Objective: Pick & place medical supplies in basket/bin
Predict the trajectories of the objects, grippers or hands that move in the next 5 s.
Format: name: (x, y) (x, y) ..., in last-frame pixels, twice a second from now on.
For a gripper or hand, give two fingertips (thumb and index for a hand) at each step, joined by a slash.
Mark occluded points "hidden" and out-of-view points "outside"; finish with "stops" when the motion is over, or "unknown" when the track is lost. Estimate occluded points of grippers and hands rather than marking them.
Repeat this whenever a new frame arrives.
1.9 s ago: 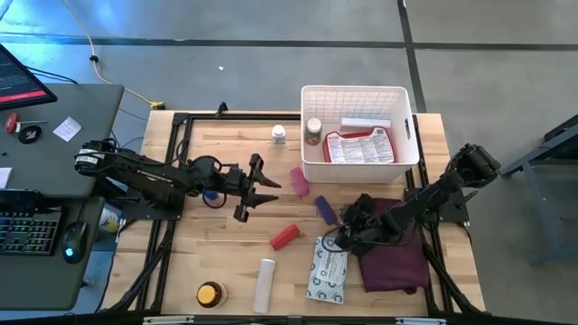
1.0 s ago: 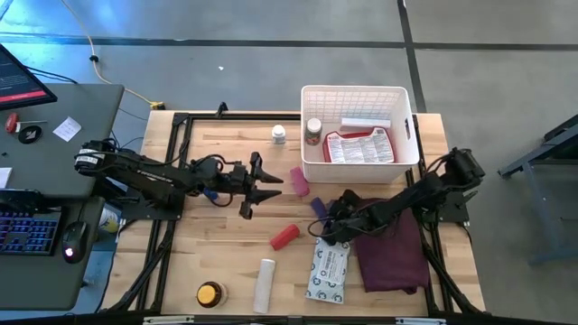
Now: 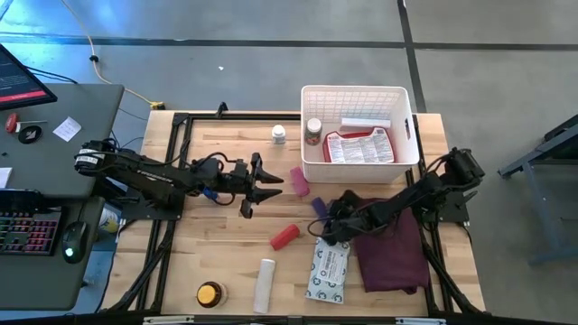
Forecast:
purple bandage roll: (322, 210) (321, 211) (321, 212) (325, 208) (337, 168) (336, 126) (335, 111) (337, 106) (336, 109) (336, 111) (335, 116)
robot's right gripper: (320, 218)/(328, 205) (322, 214)/(329, 203) (320, 218)/(324, 210) (325, 216)/(328, 208) (339, 176)/(343, 168) (335, 124)/(341, 118) (332, 115)/(337, 110) (336, 109)/(341, 103) (335, 112)/(339, 107) stops

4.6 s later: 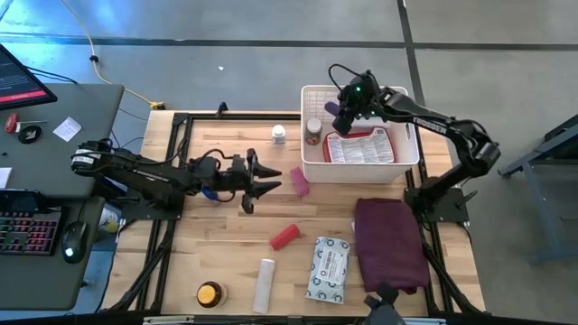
purple bandage roll: (336, 111) (334, 117) (332, 124) stops
red bandage roll: (284, 237) (284, 237) (284, 237) (284, 237) (284, 237) (284, 237) (285, 235) (285, 233) (285, 231) (322, 149) (337, 100)
robot's left gripper: (282, 174)/(281, 184) (283, 181)/(282, 190) (283, 183)/(282, 192) (282, 191)/(281, 200) (280, 193)/(278, 203) (277, 190)/(276, 200) (277, 190)/(276, 201) (277, 191)/(276, 201) (277, 191)/(276, 201) (277, 186)/(279, 195) (285, 178)/(289, 191)
robot's right gripper: (335, 113)/(339, 107) (336, 113)/(341, 107) (333, 114)/(340, 103) (329, 166)/(330, 151) (309, 229)/(305, 215) (294, 246)/(288, 232) (291, 241)/(285, 227) (290, 242)/(285, 232) (291, 233)/(289, 226) (323, 158)/(325, 151) (338, 105)/(342, 99)

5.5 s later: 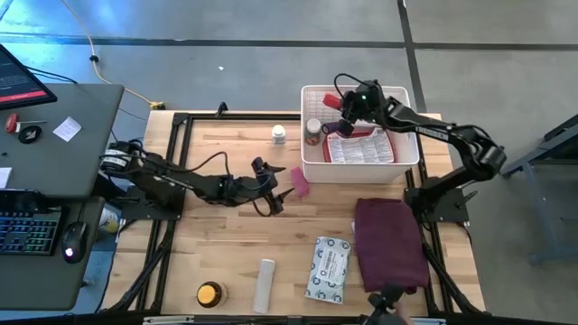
red bandage roll: (337, 103) (333, 113) (320, 118) stops
pink bandage roll: (299, 181) (299, 181) (299, 181) (299, 181) (299, 181) (299, 181) (299, 181) (299, 180) (298, 180) (297, 184) (309, 193)
robot's left gripper: (286, 169)/(295, 189) (285, 170)/(295, 187) (284, 168)/(294, 184) (296, 175)/(301, 193) (299, 186)/(292, 199) (304, 178)/(291, 188) (305, 181)/(290, 188) (308, 179)/(295, 182) (305, 181)/(294, 184) (302, 181)/(294, 182) (314, 195)/(308, 200)
robot's right gripper: (339, 108)/(342, 103) (336, 112)/(342, 102) (340, 113)/(347, 101) (353, 161)/(353, 147) (348, 198)/(346, 183) (360, 205)/(356, 190) (363, 212)/(358, 196) (368, 223)/(361, 208) (365, 224)/(359, 209) stops

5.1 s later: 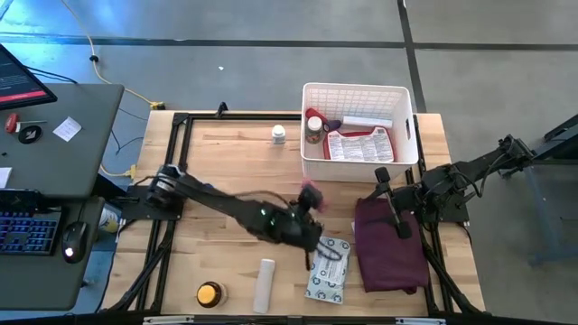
pink bandage roll: (313, 195) (338, 119) (333, 98) (333, 100) (339, 111) stops
hand on the left: outside outside (305, 318)/(311, 292) (296, 315)/(299, 286) (283, 312)/(279, 289) (250, 320)/(241, 297) (238, 319)/(235, 291) (239, 316)/(238, 287) (245, 314)/(249, 283) (247, 314)/(251, 285) (249, 316)/(254, 290)
robot's left gripper: (320, 191)/(316, 197) (342, 114)/(343, 127) (337, 95)/(339, 105) (331, 91)/(337, 106) (312, 83)/(320, 100) (279, 97)/(284, 109) (270, 116)/(274, 129) (273, 112)/(277, 131) (281, 110)/(283, 129) (285, 116)/(287, 136) (285, 122)/(289, 139)
robot's right gripper: (364, 220)/(358, 205) (362, 222)/(356, 206) (356, 226)/(351, 211) (348, 229)/(343, 214) (349, 230)/(344, 215) (352, 235)/(346, 220) stops

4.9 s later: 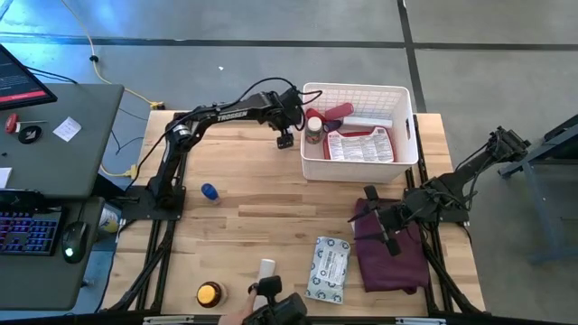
small white pill bottle: (286, 130) hidden hidden hidden hidden hidden hidden hidden (320, 141) (317, 149) (315, 151)
hand on the left: (249, 316)/(255, 289) (249, 318)/(254, 294) (240, 323)/(238, 310) outside outside outside outside outside outside outside outside
robot's left gripper: (285, 121)/(289, 139) (285, 126)/(288, 137) (270, 130)/(273, 139) (287, 96)/(291, 108) (315, 117)/(318, 128) (321, 128)/(323, 139) (316, 105)/(319, 115) (320, 119)/(322, 129) (317, 132)/(318, 143) (310, 146)/(311, 157) (309, 145)/(310, 157)

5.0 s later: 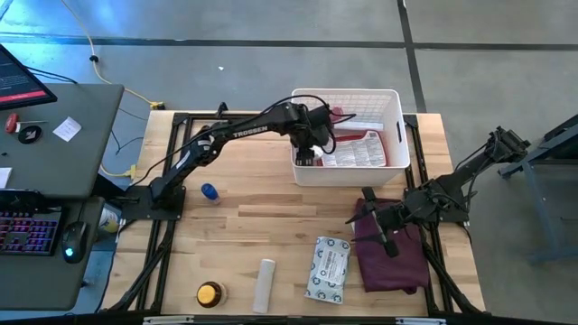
small white pill bottle: (315, 151) (310, 153) (305, 159) (298, 162) stops
robot's left gripper: (309, 145)/(310, 157) (305, 148)/(305, 155) (306, 149)/(306, 154) (312, 156)/(311, 162) (308, 153)/(307, 159) (316, 142)/(315, 150) (283, 159)/(283, 167) (271, 193)/(270, 201) (228, 202)/(225, 210) (226, 200)/(224, 207) (214, 194)/(206, 210)

